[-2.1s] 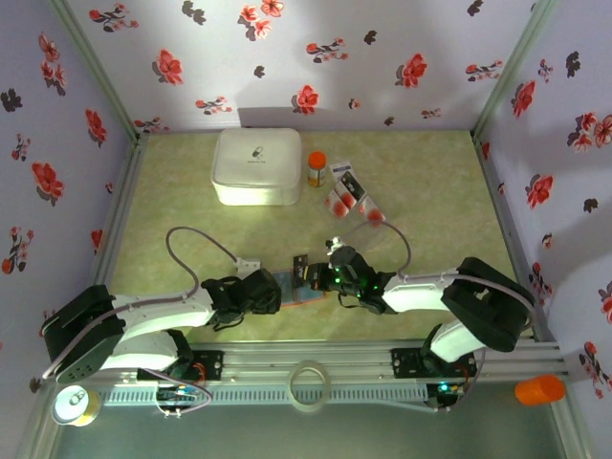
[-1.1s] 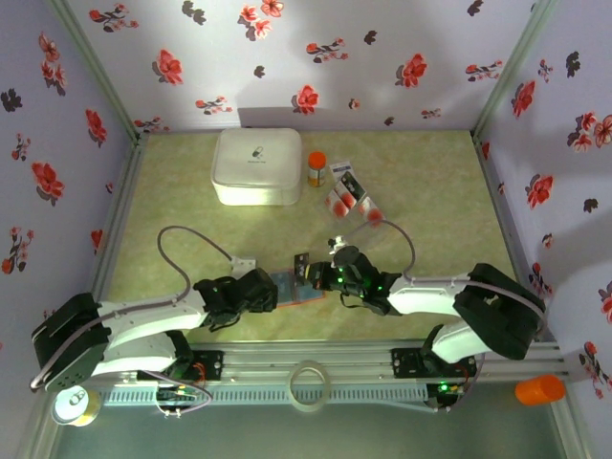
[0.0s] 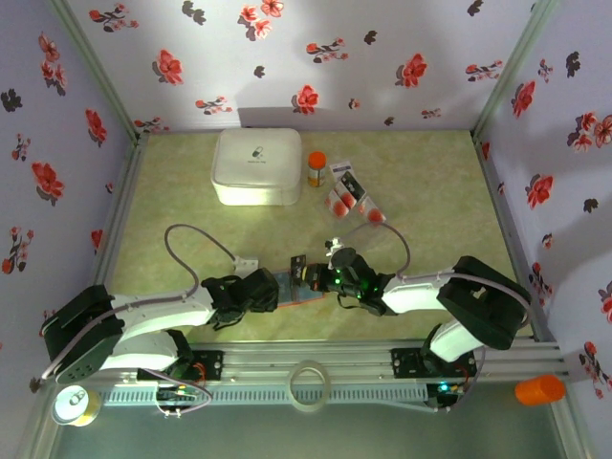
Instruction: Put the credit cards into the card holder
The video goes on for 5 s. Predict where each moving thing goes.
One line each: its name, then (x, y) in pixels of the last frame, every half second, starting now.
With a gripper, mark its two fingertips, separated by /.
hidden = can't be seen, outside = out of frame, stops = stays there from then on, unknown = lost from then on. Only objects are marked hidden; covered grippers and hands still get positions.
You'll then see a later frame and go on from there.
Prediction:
black credit card: (298, 271) (297, 273) (297, 276) (299, 279) (298, 282) (299, 284) (298, 284) stops
robot's right gripper: (305, 272)/(305, 272) (304, 275)/(304, 275) (304, 278)/(304, 278) (306, 281)/(307, 281) (306, 284)/(307, 284) (307, 286)/(308, 286) (305, 285)/(306, 286) (307, 286)/(307, 286) (306, 286)/(306, 286) (298, 287)/(305, 287) (306, 278)/(309, 278)

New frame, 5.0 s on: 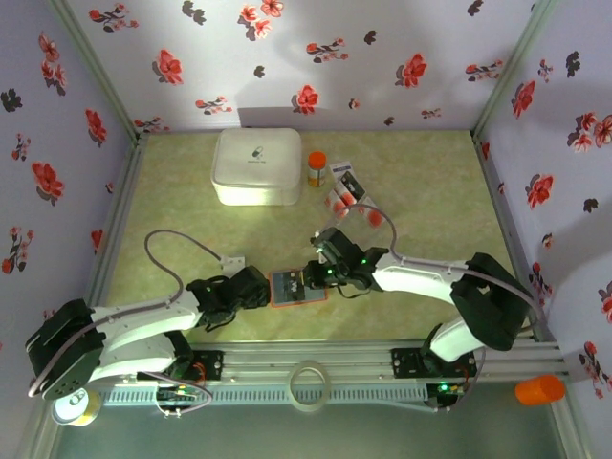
black credit card: (294, 286) (294, 286) (290, 287) (285, 288) stops
robot's right gripper: (306, 278)/(309, 278) (302, 279)/(303, 279) (292, 282)/(293, 282) (290, 276)/(290, 276) (296, 281)/(297, 281) (294, 283)/(295, 283) (293, 282)/(293, 282) (295, 280)/(296, 280) (297, 287)/(298, 287) (297, 290)/(298, 290) (295, 293)/(296, 293)

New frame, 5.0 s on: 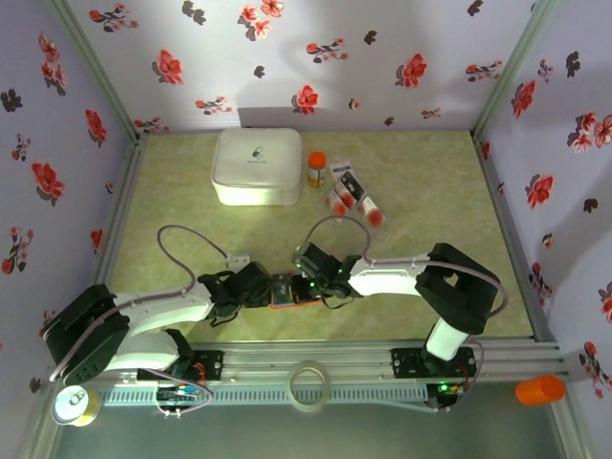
robot's left gripper: (229, 290)/(263, 289) (229, 289)/(263, 288) (229, 290)/(263, 288) (226, 286)/(260, 283) (230, 280)/(265, 278) (236, 276)/(270, 275) (250, 267)/(283, 266) (263, 265)/(295, 263) (256, 263)/(288, 259) stops
robot's right gripper: (295, 293)/(296, 293) (294, 293)/(294, 293) (293, 289)/(300, 288) (315, 270)/(333, 267) (323, 275)/(342, 273) (329, 277)/(336, 276) (333, 278)/(333, 278) (330, 280)/(335, 280) (323, 276)/(326, 276) (313, 284)/(313, 284) (311, 286)/(311, 286)

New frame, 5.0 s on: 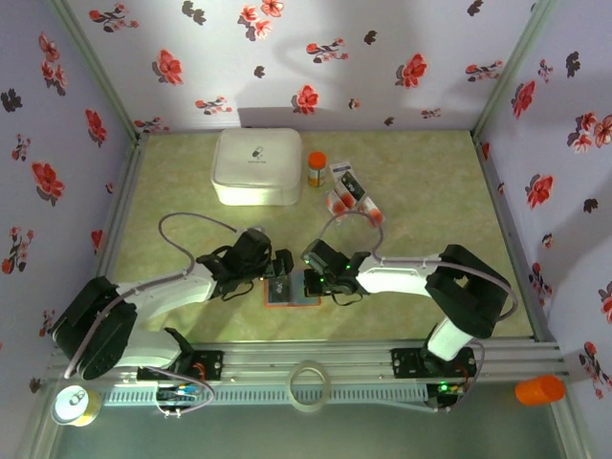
robot's left gripper: (256, 265)/(287, 260) (262, 267)/(291, 261) (263, 271)/(292, 264) (267, 271)/(295, 263) (279, 265)/(305, 256) (282, 264)/(307, 255) (282, 264)/(307, 255) (282, 264)/(307, 255) (294, 266)/(320, 259) (301, 266)/(327, 259) (304, 269)/(329, 261)
robot's right gripper: (311, 286)/(311, 286) (310, 285)/(310, 285) (310, 285)/(310, 285) (309, 285)/(309, 285) (308, 285)/(309, 285) (321, 278)/(324, 278) (322, 280)/(336, 280) (332, 281)/(332, 281) (325, 278)/(326, 278) (328, 279)/(329, 279) (328, 279)/(333, 280)

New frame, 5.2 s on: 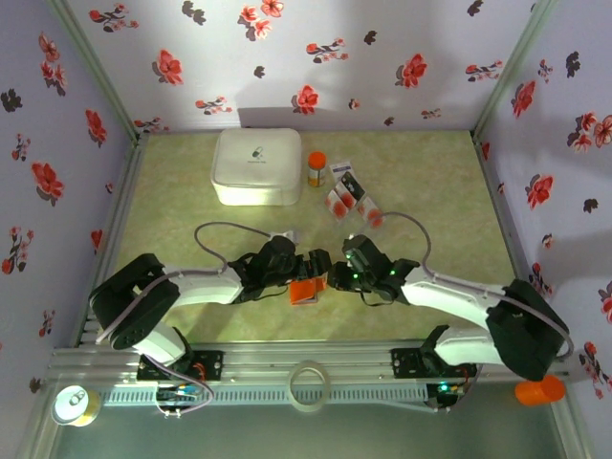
robot's left gripper: (304, 269)/(329, 261) (299, 253)/(325, 244) (258, 239)/(285, 226) (250, 252)/(279, 242) (259, 269)/(290, 265) (264, 283)/(296, 285) (261, 281)/(293, 285) (261, 280)/(294, 285) stops
robot's right gripper: (330, 276)/(338, 277) (325, 269)/(329, 270) (285, 276)/(287, 275) (312, 292)/(313, 292) (312, 293)/(313, 293) (311, 293)/(312, 293) (318, 280)/(323, 280) (319, 281)/(332, 281) (318, 281)/(327, 281) (325, 277)/(326, 277) (326, 274)/(326, 274)

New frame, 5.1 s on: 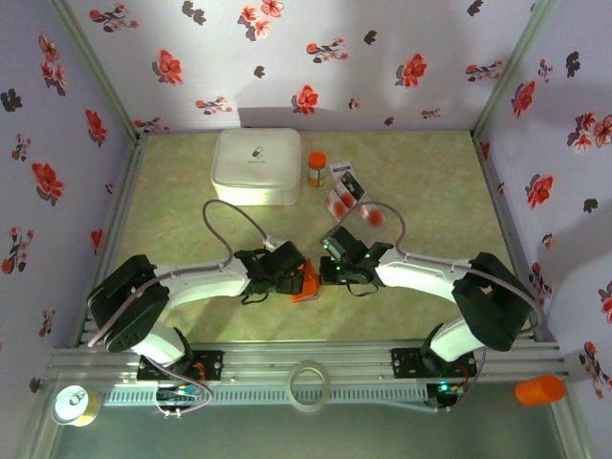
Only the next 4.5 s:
robot's right gripper: (326, 274)/(326, 274) (326, 274)/(326, 274) (325, 274)/(326, 274) (320, 274)/(320, 274) (315, 275)/(316, 275) (313, 276)/(314, 276) stops

